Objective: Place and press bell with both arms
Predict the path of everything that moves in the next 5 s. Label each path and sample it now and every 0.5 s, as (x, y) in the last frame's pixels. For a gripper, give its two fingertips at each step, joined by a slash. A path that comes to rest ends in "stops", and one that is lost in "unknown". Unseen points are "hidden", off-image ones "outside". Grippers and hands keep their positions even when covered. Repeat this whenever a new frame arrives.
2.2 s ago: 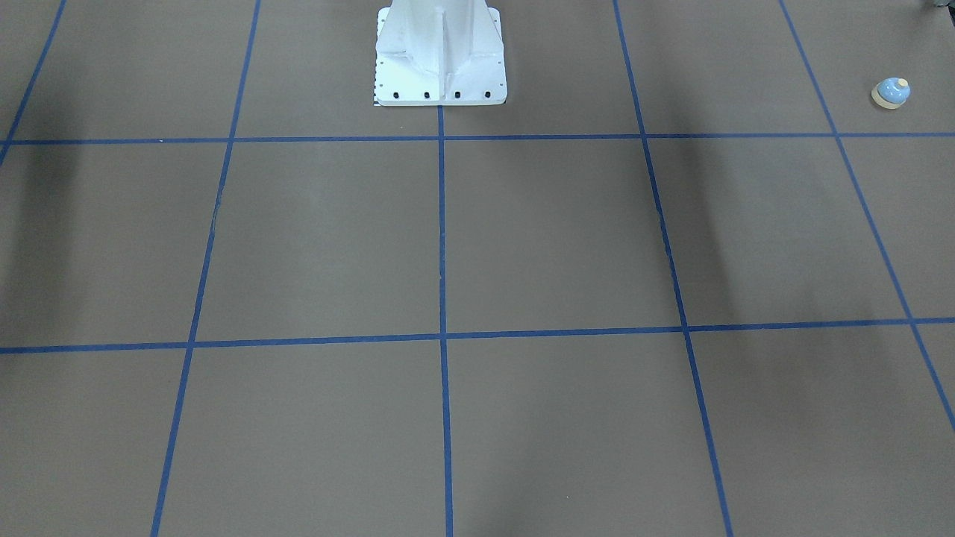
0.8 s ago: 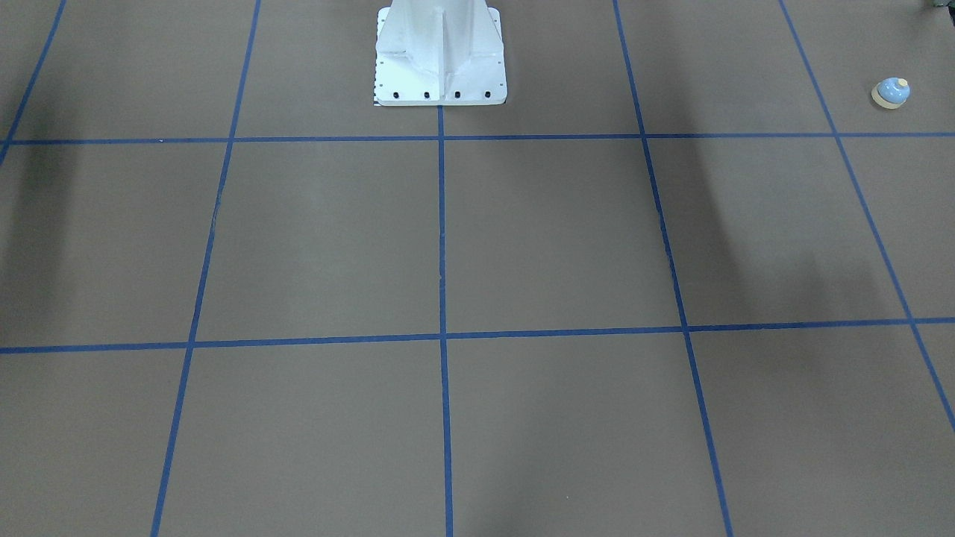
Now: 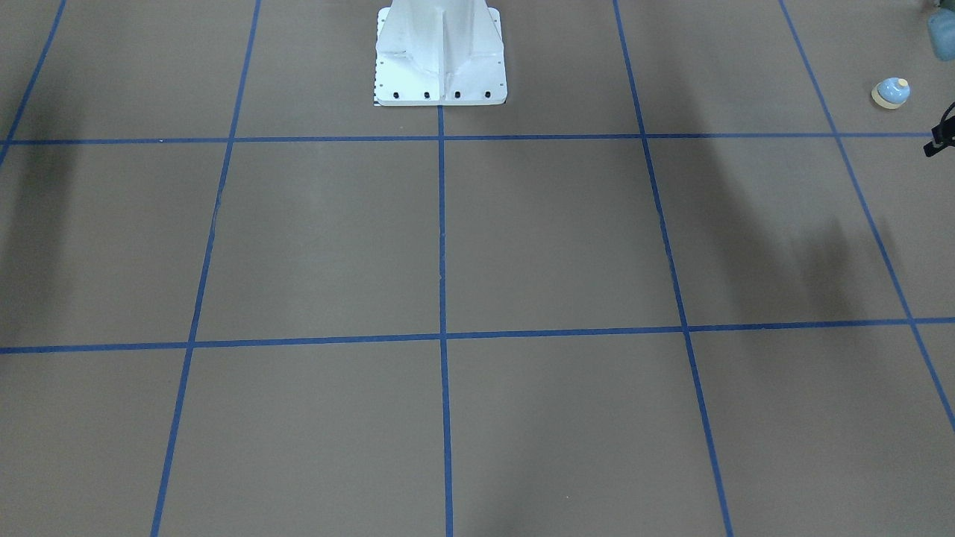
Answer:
small blue bell: (891, 94) (891, 94) (891, 94) (891, 94) (891, 94) (891, 94) (891, 94) (889, 96) (888, 97) (876, 101) (850, 137)
robot's left gripper: outside/(928, 152) (945, 113)/(906, 118) (925, 75)/(892, 82) (918, 80)/(885, 86) (912, 88)/(876, 93) (910, 87)/(875, 92) (909, 90)/(874, 95) (908, 92)/(873, 97) (898, 96)/(873, 99) (885, 103)/(859, 103) (862, 131)/(833, 131)

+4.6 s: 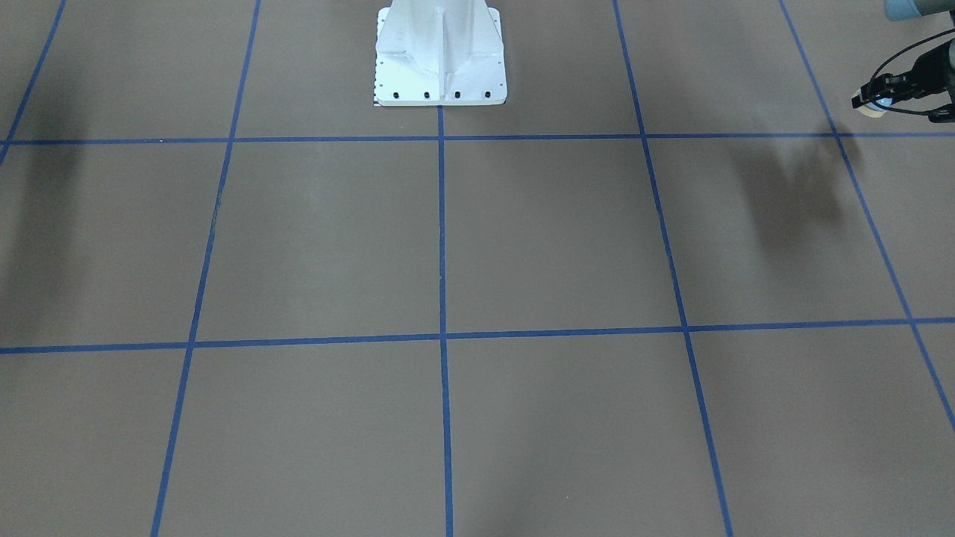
small blue bell: (873, 101) (844, 147) (752, 191) hidden hidden hidden hidden hidden (442, 265) stops
robot's left gripper: (881, 105)/(854, 105) (855, 145)/(825, 144) (773, 191)/(739, 190) (608, 212)/(573, 213) (489, 239)/(451, 240) (468, 257)/(431, 258) (465, 262)/(429, 262) (462, 264)/(424, 263) (472, 269)/(418, 269) (562, 249)/(511, 248) (660, 228)/(611, 222)
robot's right gripper: outside outside outside outside outside outside outside outside outside (127, 254)/(59, 258) (353, 247)/(302, 244)

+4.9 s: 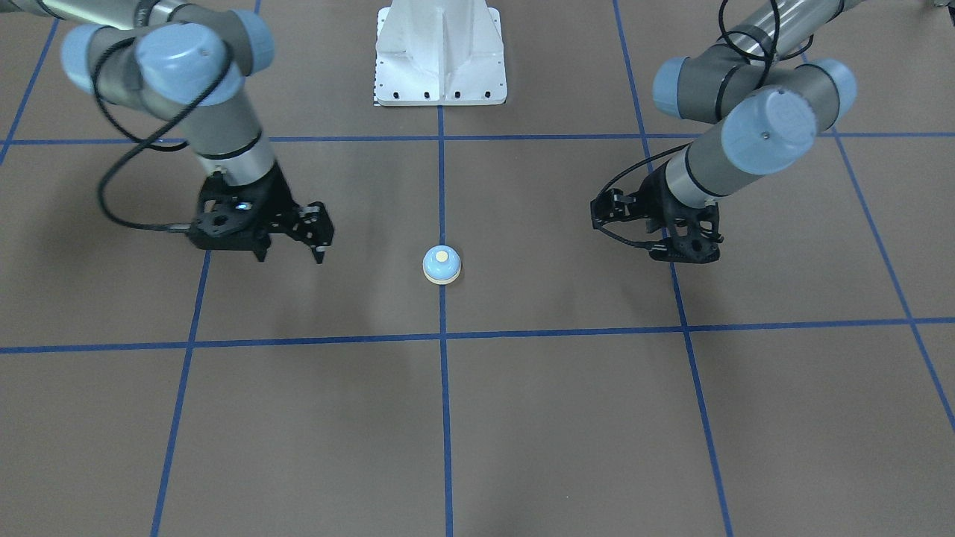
robot's left gripper: (643, 228)/(594, 224) (691, 224)/(642, 218) (706, 216)/(657, 211) (707, 215)/(658, 210) (707, 215)/(658, 210) (707, 215)/(658, 210) (707, 214)/(658, 209) (712, 211)/(663, 205) (748, 204)/(699, 197) (871, 189)/(818, 177) outside/(916, 165)
robot's right gripper: (316, 251)/(260, 249) (427, 240)/(394, 236) (431, 241)/(431, 241) (440, 241)/(440, 241) (440, 244)/(440, 244) (443, 248)/(443, 248) (438, 237)/(438, 237) (342, 224)/(342, 224) (180, 228)/(180, 228) outside outside

